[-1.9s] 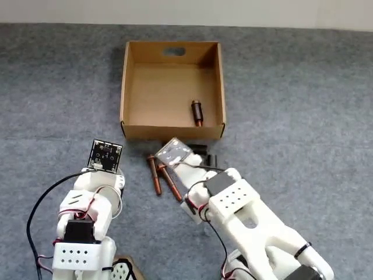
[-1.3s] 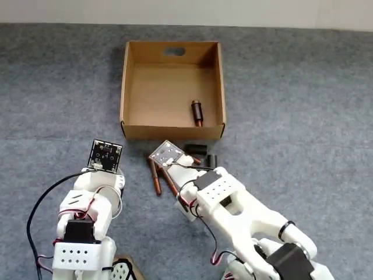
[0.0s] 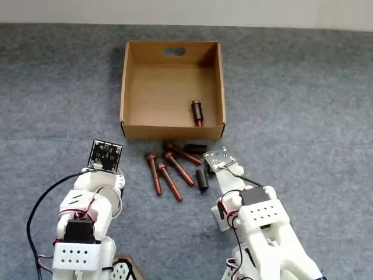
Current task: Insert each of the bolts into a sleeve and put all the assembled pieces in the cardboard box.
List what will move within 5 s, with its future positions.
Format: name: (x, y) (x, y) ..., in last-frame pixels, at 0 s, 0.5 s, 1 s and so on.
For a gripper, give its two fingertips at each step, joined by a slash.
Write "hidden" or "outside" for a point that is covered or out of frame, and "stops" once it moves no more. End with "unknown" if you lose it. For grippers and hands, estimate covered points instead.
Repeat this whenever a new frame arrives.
copper bolt: (154, 174) (154, 174) (154, 174) (154, 174) (154, 174) (154, 174) (153, 174) (148, 175) (143, 175) (136, 179) (131, 185)
left gripper: (110, 186)/(117, 187) (110, 186)/(117, 187) (104, 183)/(111, 184) (107, 175)/(116, 176) (128, 161)/(142, 163) (137, 158)/(153, 160) (139, 163)/(155, 163) (139, 164)/(152, 165) (138, 164)/(148, 167) (134, 168)/(144, 171) (128, 172)/(141, 176)
right gripper: (220, 209)/(230, 204) (220, 211)/(231, 206) (221, 192)/(232, 188) (224, 170)/(235, 168) (228, 167)/(239, 166) stops

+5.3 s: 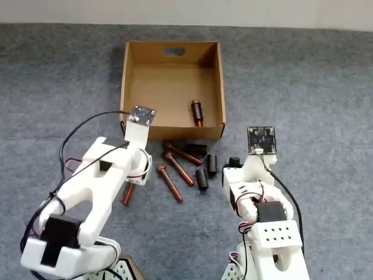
copper bolt: (131, 185) (131, 184) (139, 155) (154, 115) (177, 98) (194, 98) (197, 100) (197, 100) (198, 101) (201, 105) (202, 109)
black sleeve: (234, 166) (235, 167) (221, 157) (203, 139) (201, 131) stops
left gripper: (128, 171)/(142, 175) (131, 170)/(140, 173) (137, 144)/(145, 147) (149, 108)/(160, 109) (170, 89)/(185, 89) (187, 88)/(203, 89) (191, 89)/(207, 91) (192, 89)/(208, 91) (193, 91)/(209, 92) (195, 96)/(211, 97) (197, 99)/(212, 102)
right gripper: (228, 167)/(241, 167) (229, 169)/(242, 168) (213, 158)/(228, 156) (194, 142)/(211, 138) (192, 134)/(208, 129) stops

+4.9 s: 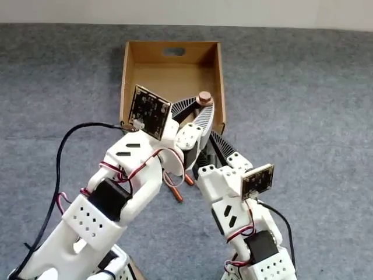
copper bolt: (202, 108) (201, 110) (198, 119) (196, 127) (195, 129) (198, 135) (199, 136) (199, 141) (199, 151) (198, 144) (196, 134)
black sleeve: (202, 131) (199, 132) (198, 133) (197, 134) (195, 135) (199, 134) (199, 134) (199, 139) (199, 149) (197, 140) (195, 129)
left gripper: (197, 99)/(212, 101) (196, 100)/(211, 103) (193, 111)/(207, 114) (190, 120)/(204, 123) (189, 123)/(202, 126) (187, 132)/(201, 135) (141, 128)/(151, 129) (115, 163)/(123, 164) (109, 180)/(116, 182) (108, 186)/(116, 187) (108, 190)/(116, 191)
right gripper: (193, 135)/(209, 129) (191, 135)/(207, 130) (189, 136)/(206, 131) (188, 137)/(204, 132) (187, 138)/(204, 132) (189, 136)/(206, 131) (189, 135)/(207, 131) (189, 140)/(206, 136) (190, 149)/(207, 145) (190, 142)/(204, 137) (190, 131)/(202, 127)

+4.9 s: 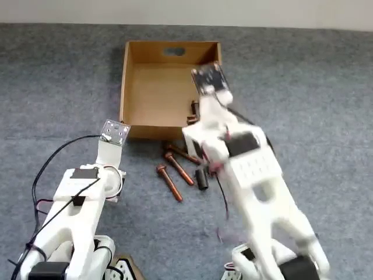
copper bolt: (196, 134) hidden hidden hidden hidden hidden hidden hidden hidden (209, 115) (209, 115)
black sleeve: (195, 129) hidden hidden hidden hidden hidden hidden hidden hidden (209, 112) (209, 112)
right gripper: (189, 132)/(202, 128) (192, 125)/(204, 121) (195, 117)/(207, 114) (198, 109)/(209, 107) (199, 101)/(210, 99) (202, 110)/(213, 108) (202, 111)/(213, 110) (203, 113)/(214, 111) (201, 112)/(215, 110) (202, 96)/(217, 93) (206, 99)/(222, 96)

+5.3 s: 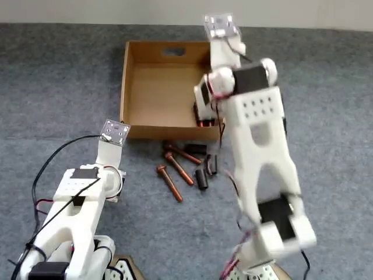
black sleeve: (202, 180) (202, 180) hidden hidden hidden hidden hidden hidden (227, 174) stops
left gripper: (108, 190)/(116, 191) (108, 190)/(116, 191) (108, 190)/(116, 191) (108, 190)/(116, 191) (108, 190)/(116, 191) (108, 190)/(116, 191) (107, 184)/(115, 185) (104, 170)/(112, 172) (110, 160)/(120, 162) (141, 164)/(156, 163) (150, 167)/(168, 163)
right gripper: (209, 105)/(226, 100) (197, 169)/(213, 163) (195, 180)/(209, 176) (203, 181)/(214, 177) (217, 191)/(228, 187) (223, 209)/(234, 203) (223, 204)/(234, 199) (222, 189)/(233, 186) (221, 177)/(233, 175) stops

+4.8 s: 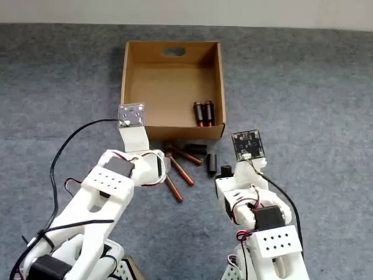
copper bolt: (170, 183) (170, 183) (169, 184) (167, 185) (129, 182) (128, 181) (124, 173) (120, 165) (122, 148) (133, 117) (168, 108)
black sleeve: (227, 174) (227, 174) (227, 174) (227, 174) (227, 174) (227, 174) (221, 170) (215, 166) (208, 159) (202, 146) (201, 143)
left gripper: (150, 167)/(167, 163) (150, 167)/(168, 162) (151, 175)/(167, 169) (156, 176)/(167, 172) (127, 171)/(136, 172) (125, 170)/(135, 171) (121, 161)/(130, 161) (117, 152)/(126, 152) (115, 135)/(127, 134) (118, 106)/(134, 104) (151, 98)/(170, 96)
right gripper: (221, 177)/(233, 174) (221, 177)/(233, 174) (221, 177)/(233, 174) (221, 177)/(233, 174) (221, 177)/(233, 174) (221, 177)/(233, 174) (214, 174)/(228, 170) (208, 170)/(222, 166) (201, 162)/(217, 157) (194, 147)/(210, 142) (192, 143)/(209, 139)

